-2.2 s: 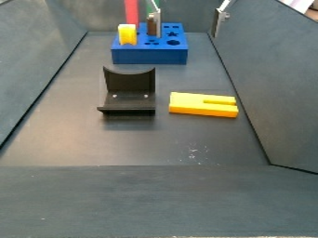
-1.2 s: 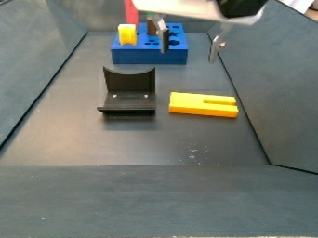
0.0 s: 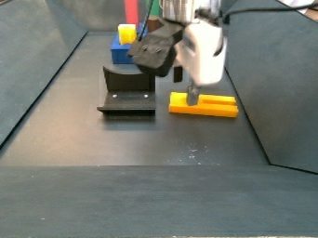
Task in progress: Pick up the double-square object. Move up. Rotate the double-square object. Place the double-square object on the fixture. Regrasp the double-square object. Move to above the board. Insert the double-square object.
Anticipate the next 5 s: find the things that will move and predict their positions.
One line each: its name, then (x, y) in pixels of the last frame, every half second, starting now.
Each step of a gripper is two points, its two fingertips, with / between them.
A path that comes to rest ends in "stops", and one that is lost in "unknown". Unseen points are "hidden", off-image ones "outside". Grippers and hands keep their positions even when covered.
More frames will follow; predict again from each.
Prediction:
yellow two-pronged double-square block: (203, 104) (203, 104) (203, 104) (203, 104) (203, 104) (203, 103) (204, 103) (205, 103) (208, 90) (215, 94) (215, 95)
gripper: (177, 83)/(191, 102) (181, 93)/(182, 113) (194, 95)/(190, 115) (201, 96)/(202, 117) (200, 96)/(198, 117) (200, 101)/(199, 110) (201, 100)/(200, 109) (202, 99)/(201, 109) (204, 84)/(203, 94) (212, 90)/(209, 100) (214, 91)/(206, 98)

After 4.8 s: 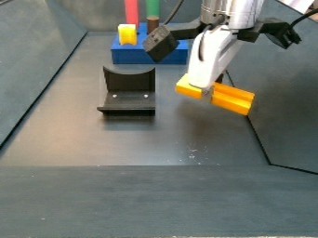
yellow two-pronged double-square block: (215, 94) (215, 95) (215, 95) (215, 94) (213, 100) (211, 106) (209, 111) stops
gripper: (213, 90)/(207, 99) (215, 91)/(205, 97) (217, 93)/(203, 96) (218, 94)/(202, 94) (218, 101)/(201, 101) (224, 108)/(189, 109) (227, 96)/(191, 96) (232, 80)/(193, 80) (230, 77)/(197, 84) (225, 74)/(201, 88) (219, 72)/(208, 91)

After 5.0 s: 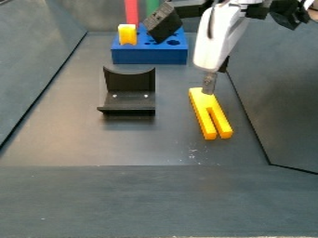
gripper: (219, 72)/(208, 91) (212, 71)/(215, 92) (206, 71)/(223, 92) (200, 72)/(229, 91) (196, 74)/(233, 88) (194, 78)/(234, 85) (194, 80)/(234, 81) (194, 90)/(232, 91) (192, 102)/(228, 102) (191, 109)/(226, 110) (200, 107)/(216, 107)

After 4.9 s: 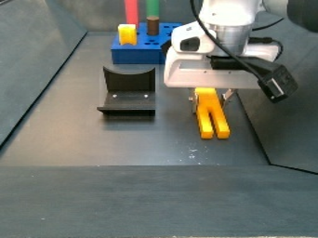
yellow two-pronged double-square block: (211, 112) (215, 96) (217, 84) (223, 64) (227, 44) (219, 25) (197, 12) (178, 5) (165, 18) (151, 23) (139, 25)
gripper: (199, 110)/(215, 110) (202, 95)/(219, 96) (203, 83)/(221, 84) (207, 65)/(226, 66) (212, 43)/(233, 44) (200, 23)/(221, 25) (182, 11)/(202, 14) (166, 6)/(186, 9) (152, 16)/(171, 19) (140, 22)/(159, 23) (128, 21)/(147, 21)

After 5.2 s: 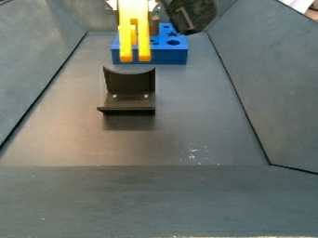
yellow two-pronged double-square block: (134, 25) (131, 44) (130, 68) (129, 74) stops
gripper: (123, 21)/(142, 21) (121, 37)/(139, 37) (121, 67)/(137, 67) (121, 75)/(136, 74) (108, 66)/(144, 66) (103, 40)/(143, 41) (98, 9)/(140, 8) outside outside stops

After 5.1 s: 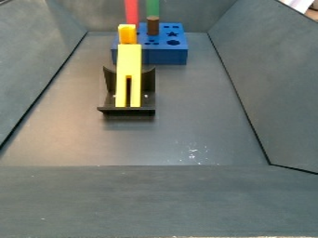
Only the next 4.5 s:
yellow two-pronged double-square block: (129, 75) (129, 75) (129, 75) (129, 75) (129, 75) (130, 65) (131, 46) (132, 18) (133, 1) hidden
gripper: outside outside outside (108, 19)/(148, 15) (111, 48)/(147, 45) (122, 55)/(138, 53) (122, 28)/(140, 27) outside outside outside

